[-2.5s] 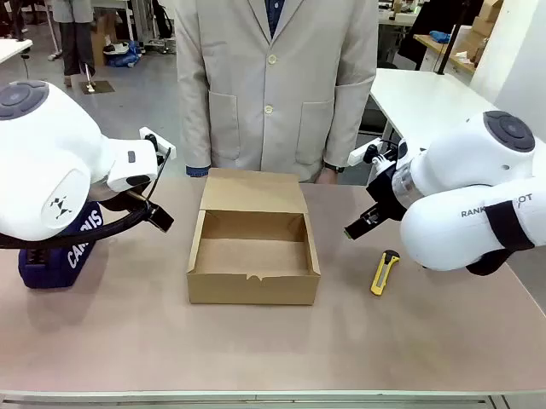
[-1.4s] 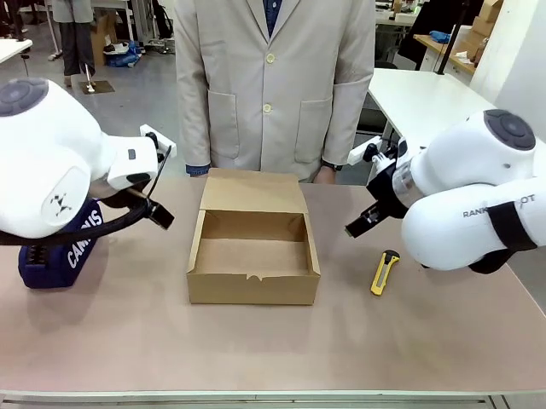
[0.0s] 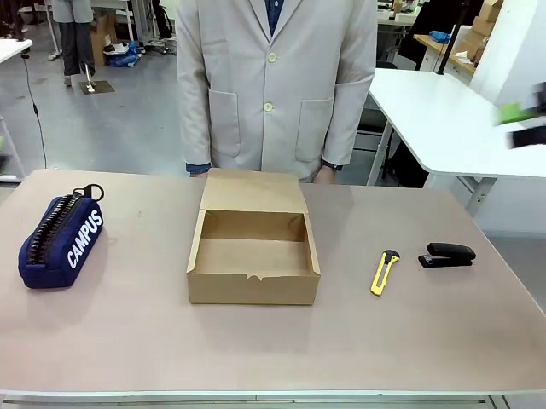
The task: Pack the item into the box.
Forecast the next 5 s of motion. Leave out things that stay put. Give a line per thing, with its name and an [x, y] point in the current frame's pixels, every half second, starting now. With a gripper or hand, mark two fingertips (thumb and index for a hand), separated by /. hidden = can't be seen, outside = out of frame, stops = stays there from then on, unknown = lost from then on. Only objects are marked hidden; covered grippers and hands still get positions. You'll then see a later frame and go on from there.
hand on the left: [207, 191]/[201, 204] [209, 190]/[203, 204] [232, 116]/[239, 127] [141, 168]/[94, 181] [143, 170]/[95, 183] [144, 172]/[97, 184] [145, 173]/[98, 186] [146, 174]/[100, 188] stops
robot's left gripper: outside outside outside outside outside [14, 172]/outside [68, 179]/[29, 188] [64, 206]/[16, 207] [77, 213]/[32, 214] [83, 223]/[40, 226] [66, 230]/[48, 231]
robot's right gripper: [522, 143]/[516, 115] outside outside outside stops

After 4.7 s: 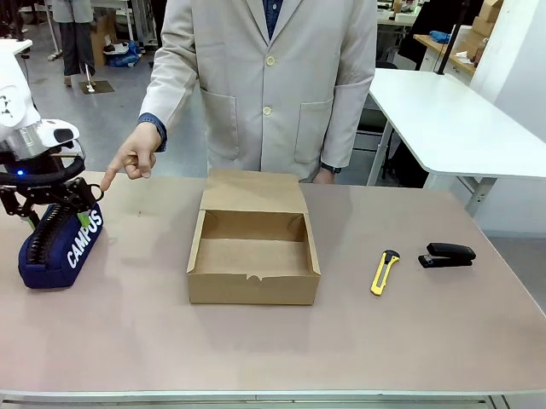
navy CAMPUS pencil case: [61, 240] [60, 241] [57, 241] [29, 243] [16, 225] [15, 211] [44, 204] [204, 192] [265, 216] [261, 226] [258, 240]
hand on the left: [147, 176]/[102, 190] [147, 176]/[103, 189] [147, 174]/[104, 187] [149, 170]/[107, 184] [181, 160]/[162, 170] [196, 171]/[190, 181] [187, 192]/[180, 204] outside outside outside outside
hand on the right: [311, 190]/[315, 203] [311, 190]/[315, 203] [310, 189]/[314, 202] [309, 187]/[313, 200] [305, 185]/[310, 198] [300, 183]/[305, 197] [298, 183]/[303, 196] [299, 183]/[304, 197] [308, 185]/[314, 198] outside outside
robot's left gripper: [83, 224]/[40, 227] [61, 232]/[54, 232] [60, 232]/[51, 232] [41, 231]/[38, 231] outside outside [10, 203]/[10, 200] [235, 186]/[235, 183] [273, 204]/[272, 201] [264, 224]/[263, 221] [259, 234]/[259, 232]

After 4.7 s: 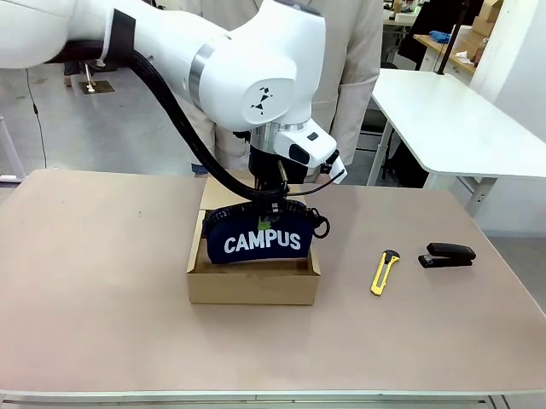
navy CAMPUS pencil case: [259, 233] [257, 245] [254, 254] stops
robot's left gripper: [264, 226]/[263, 224] [256, 241]/[256, 239] [254, 248]/[253, 245] [257, 255]/[253, 231] [262, 243]/[259, 220] [263, 233]/[259, 203] [265, 212]/[256, 188] [265, 212]/[256, 188] [267, 204]/[255, 184] [181, 149]/[177, 142] outside/[4, 124]

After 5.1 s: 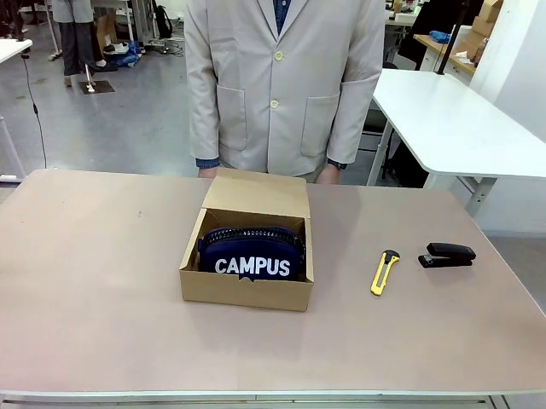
hand on the left: [218, 186]/[212, 200] [215, 186]/[208, 201] [214, 187]/[207, 202] [224, 113]/[219, 126] [220, 73]/[203, 83] [236, 173]/[213, 193] [243, 196]/[219, 219] [249, 187]/[227, 209] [234, 171]/[222, 181] [218, 184]/[212, 197] [222, 189]/[215, 202]
hand on the right: [315, 186]/[320, 199] [311, 186]/[316, 200] [306, 187]/[311, 201] [308, 123]/[313, 137] [301, 75]/[319, 84] [265, 171]/[284, 194] [258, 195]/[277, 222] [260, 187]/[276, 214] [289, 172]/[299, 187] [321, 181]/[326, 193] [320, 184]/[325, 197]
robot's left gripper: outside outside outside outside outside outside outside/[1, 126] [113, 101]/[126, 135] [122, 109]/[133, 143] [165, 149]/[166, 178] [185, 165]/[181, 192]
robot's right gripper: outside outside outside outside outside outside outside [452, 153]/[461, 104] [424, 162]/[428, 115] [352, 219]/[339, 183] [352, 206]/[341, 173]

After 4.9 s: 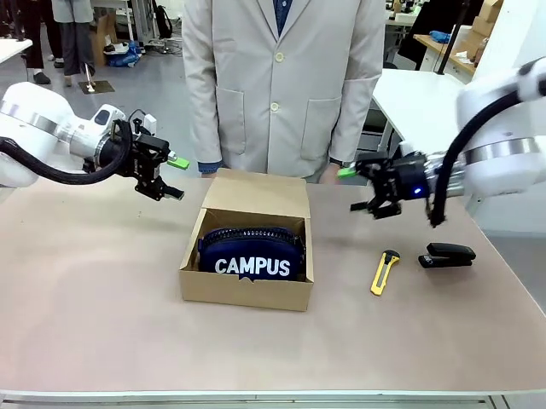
brown cardboard box with lid: [250, 241] [250, 241] [250, 241] [250, 241] [250, 241] [250, 241] [251, 231] [251, 224] stops
robot's left gripper: [186, 167]/[182, 193] [197, 178]/[193, 204] [207, 179]/[204, 205] [216, 181]/[216, 204] [218, 184]/[219, 202] [220, 182]/[220, 199] [228, 172]/[229, 187] [227, 168]/[228, 180] [228, 170]/[228, 182] [229, 163]/[230, 169] [228, 175]/[231, 174]
robot's right gripper: [351, 207]/[340, 174] [335, 212]/[323, 181] [306, 221]/[296, 192] [298, 218]/[293, 191] [297, 210]/[294, 189] [296, 210]/[293, 190] [298, 200]/[296, 181] [301, 193]/[300, 175] [302, 194]/[300, 176] [298, 187]/[297, 173] [298, 183]/[298, 179]

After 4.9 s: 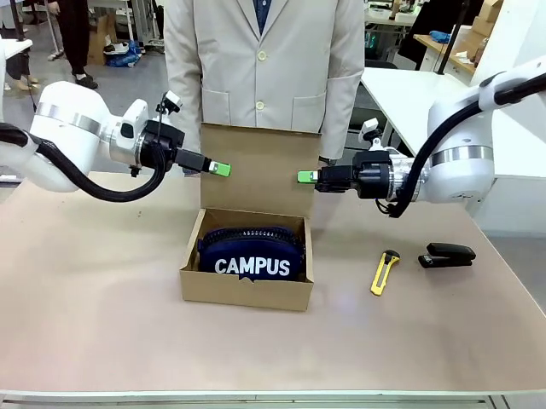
brown cardboard box with lid: [252, 218] [253, 226] [252, 237] [251, 243] [250, 249] [250, 247] [250, 247] [250, 252] [249, 257] stops
robot's left gripper: [229, 172]/[230, 172] [223, 184]/[226, 178] [218, 197]/[222, 187] [218, 196]/[222, 185] [210, 205]/[215, 184] [203, 202]/[210, 178] [196, 203]/[205, 172] [171, 217]/[186, 181] [106, 187]/[121, 145] [180, 206]/[194, 169] [203, 226]/[215, 197]
robot's right gripper: [298, 184]/[297, 177] [297, 190]/[297, 192] [296, 200]/[295, 205] [296, 201]/[295, 207] [298, 207]/[298, 225] [303, 182]/[302, 204] [305, 199]/[307, 226] [320, 198]/[324, 234] [353, 184]/[351, 212] [304, 208]/[300, 233] [294, 229]/[291, 257]

